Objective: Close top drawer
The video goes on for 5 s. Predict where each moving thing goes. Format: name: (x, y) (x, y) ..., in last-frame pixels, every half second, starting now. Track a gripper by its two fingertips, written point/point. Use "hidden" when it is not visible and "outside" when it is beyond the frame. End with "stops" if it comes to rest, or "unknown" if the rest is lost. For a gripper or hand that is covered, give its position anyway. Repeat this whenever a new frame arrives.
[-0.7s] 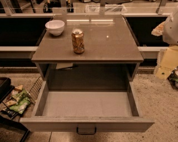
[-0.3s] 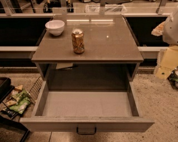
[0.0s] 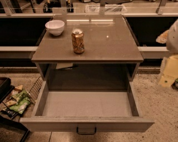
grey drawer with black handle: (87, 101) (87, 101) (87, 101) (87, 101) (87, 101) (87, 101) (87, 101) (87, 99) (87, 95) (87, 90) (88, 87)
robot gripper with yellow fingers: (157, 41)/(163, 86) (161, 68)/(162, 111) (158, 92)/(157, 125) (150, 113)/(151, 132) (143, 134)/(144, 139) (133, 139)/(135, 141) (120, 141)/(121, 141) (113, 138)/(113, 141) (110, 136)/(110, 140) (107, 120)/(106, 126) (104, 116)/(104, 118)

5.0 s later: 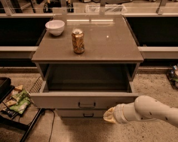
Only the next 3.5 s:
grey drawer with black handle: (88, 87) (88, 84) (88, 81) (88, 77) (88, 75) stops
robot gripper with yellow fingers: (104, 116)/(104, 118) (103, 112)/(104, 114) (105, 106)/(105, 108) (108, 96)/(108, 99) (110, 92)/(110, 94) (116, 91)/(117, 94) (136, 93)/(138, 96) (154, 95)/(156, 99)

